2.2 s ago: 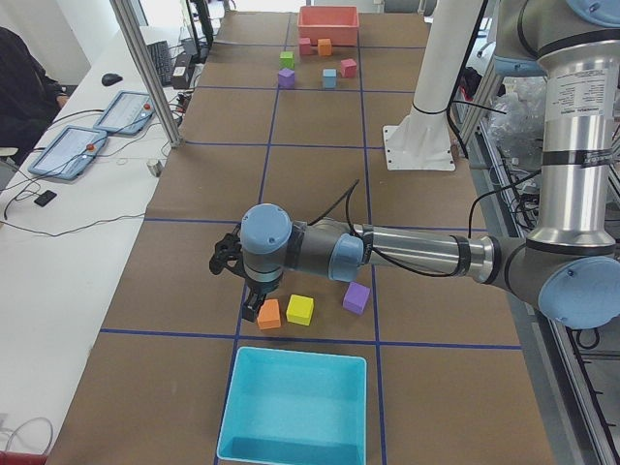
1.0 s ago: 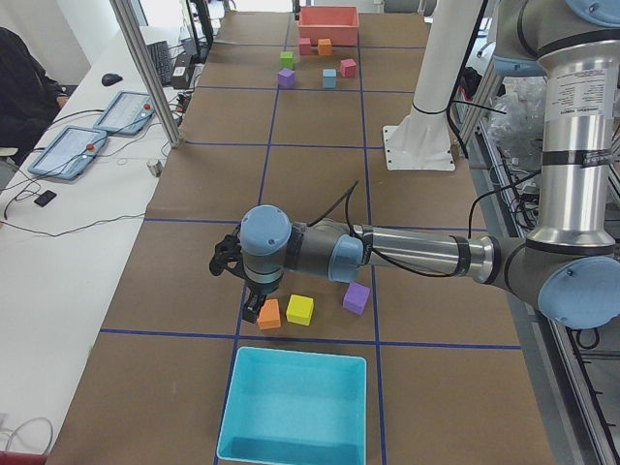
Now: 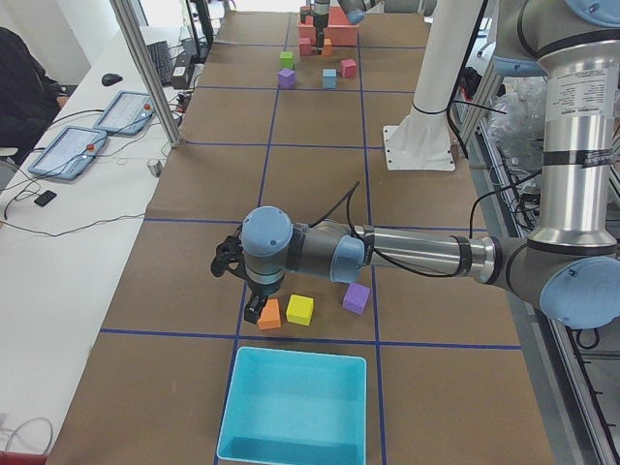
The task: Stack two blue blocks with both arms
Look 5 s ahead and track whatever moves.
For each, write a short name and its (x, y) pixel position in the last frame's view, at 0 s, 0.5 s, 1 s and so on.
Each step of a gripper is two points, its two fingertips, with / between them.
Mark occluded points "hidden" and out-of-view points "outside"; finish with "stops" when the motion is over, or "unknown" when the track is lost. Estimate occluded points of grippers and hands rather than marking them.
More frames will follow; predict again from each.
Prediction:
light blue block: (329, 78) (331, 81) (331, 83) (331, 83) (331, 83) (331, 83) (331, 83) (331, 83) (331, 84) (329, 86) (323, 90)
robot's right gripper: (320, 56)/(318, 49) (328, 77)/(327, 69) (330, 71)/(329, 64) (321, 69)/(321, 63) (315, 78)/(315, 70) (322, 80)/(322, 71) (329, 84)/(329, 75) (332, 88)/(332, 78) (332, 89)/(332, 80) (332, 90)/(331, 83) (325, 91)/(325, 85)

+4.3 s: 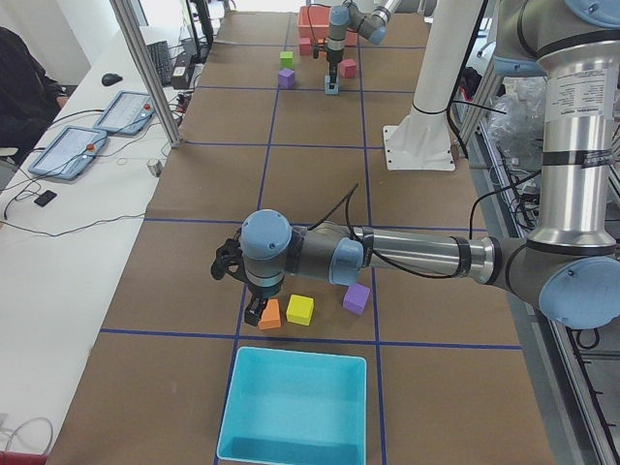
light blue block: (331, 84) (325, 89) (318, 93) (313, 105) (308, 120) (304, 132) (304, 135) stops
robot's left gripper: (256, 317)/(272, 285) (257, 317)/(272, 285) (257, 317)/(272, 285) (257, 317)/(272, 285) (257, 319)/(273, 286) (258, 319)/(273, 286) (258, 320)/(273, 287) (258, 320)/(272, 287) (244, 291)/(256, 260) (242, 261)/(253, 233) (244, 265)/(254, 239)
robot's right gripper: (332, 90)/(332, 83) (329, 90)/(328, 84) (318, 97)/(319, 90) (314, 112)/(315, 105) (310, 127)/(311, 119) (303, 139)/(304, 131) (304, 142)/(305, 134) (305, 144)/(306, 131) (292, 128)/(292, 115) (279, 85)/(279, 76) (276, 24)/(274, 15)

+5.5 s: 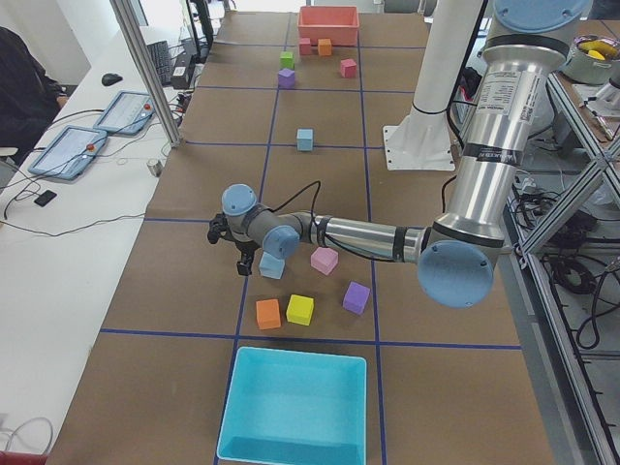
light blue block: (272, 264) (272, 264) (273, 263) (273, 262) (273, 261) (272, 231) (273, 193) (298, 154) (311, 128) (310, 120) (308, 122)
robot's left gripper: (249, 272)/(257, 248) (257, 270)/(264, 247) (261, 272)/(268, 249) (263, 275)/(270, 255) (264, 271)/(269, 256) (265, 250)/(269, 237) (264, 200)/(267, 188) (292, 156)/(291, 146) (308, 133)/(306, 124) (306, 128)/(305, 118) (302, 131)/(302, 122)

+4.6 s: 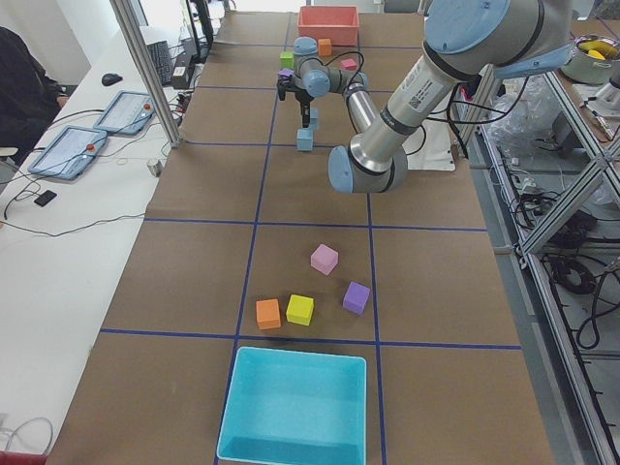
robot's left gripper: (305, 128)/(304, 119) (301, 132)/(301, 123) (300, 134)/(300, 126) (300, 136)/(300, 127) (300, 136)/(300, 125) (292, 129)/(293, 114) (248, 152)/(255, 134) (219, 213)/(234, 191) (215, 260)/(232, 235) (217, 285)/(234, 257) (221, 294)/(237, 265)

